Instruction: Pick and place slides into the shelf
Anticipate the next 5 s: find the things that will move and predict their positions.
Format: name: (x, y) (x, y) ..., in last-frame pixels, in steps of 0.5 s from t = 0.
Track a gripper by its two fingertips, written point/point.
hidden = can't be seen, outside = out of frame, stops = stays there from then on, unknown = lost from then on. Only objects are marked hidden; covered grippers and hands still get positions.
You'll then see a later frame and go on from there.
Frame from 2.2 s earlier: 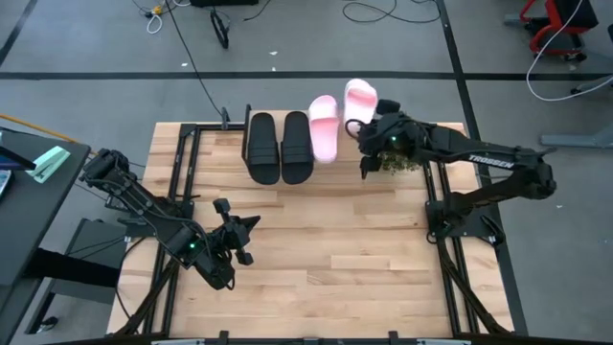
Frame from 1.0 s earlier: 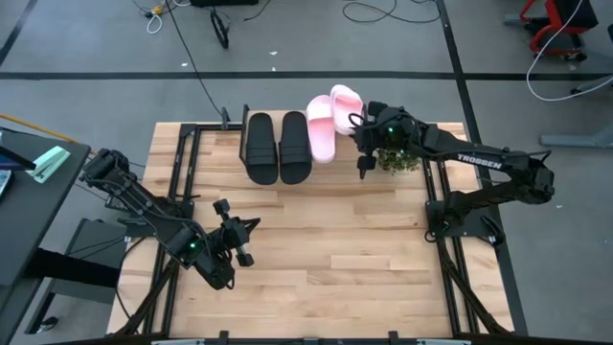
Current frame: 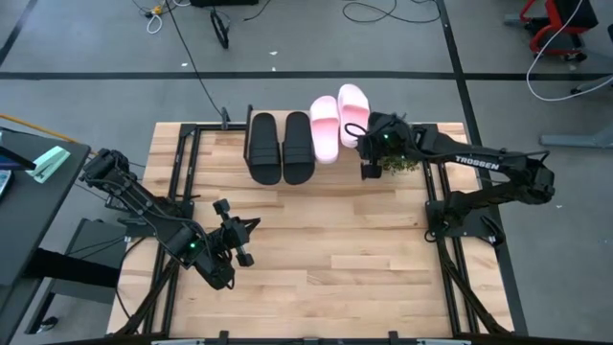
pink slide sandal: (353, 117) (354, 119) (353, 123) (353, 126) stops
robot's left gripper: (260, 218)/(260, 219) (260, 218)/(260, 219) (260, 218)/(260, 219) (260, 218)/(260, 219) (260, 218)/(260, 219) (259, 218)/(260, 219) (259, 214)/(259, 215) (260, 197)/(260, 197) (287, 231)/(287, 231) (281, 221)/(281, 221) (254, 203)/(254, 203)
robot's right gripper: (354, 146)/(355, 143) (353, 152)/(353, 149) (354, 150)/(354, 147) (354, 154)/(354, 150) (352, 163)/(352, 153) (349, 169)/(349, 158) (347, 164)/(348, 154) (360, 213)/(360, 213) (361, 234)/(361, 233) (363, 229)/(363, 229) (362, 223)/(362, 223)

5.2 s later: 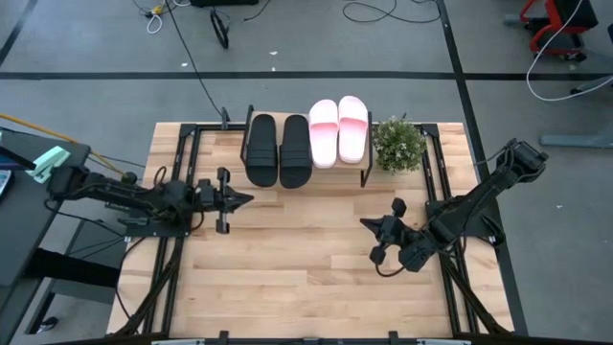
robot's left gripper: (253, 198)/(253, 198) (250, 190)/(250, 190) (240, 187)/(240, 187) (229, 174)/(229, 174) (227, 180)/(227, 180) (230, 187)/(230, 188) (230, 188)/(230, 188) (233, 190)/(233, 191) stops
robot's right gripper: (360, 221)/(360, 221) (360, 222)/(360, 222) (359, 222)/(359, 222) (359, 221)/(359, 221) (359, 221)/(359, 221) (362, 219)/(362, 219) (352, 205)/(352, 205) (367, 190)/(367, 190) (377, 187)/(377, 187) (383, 187)/(383, 187) (382, 188)/(382, 188)

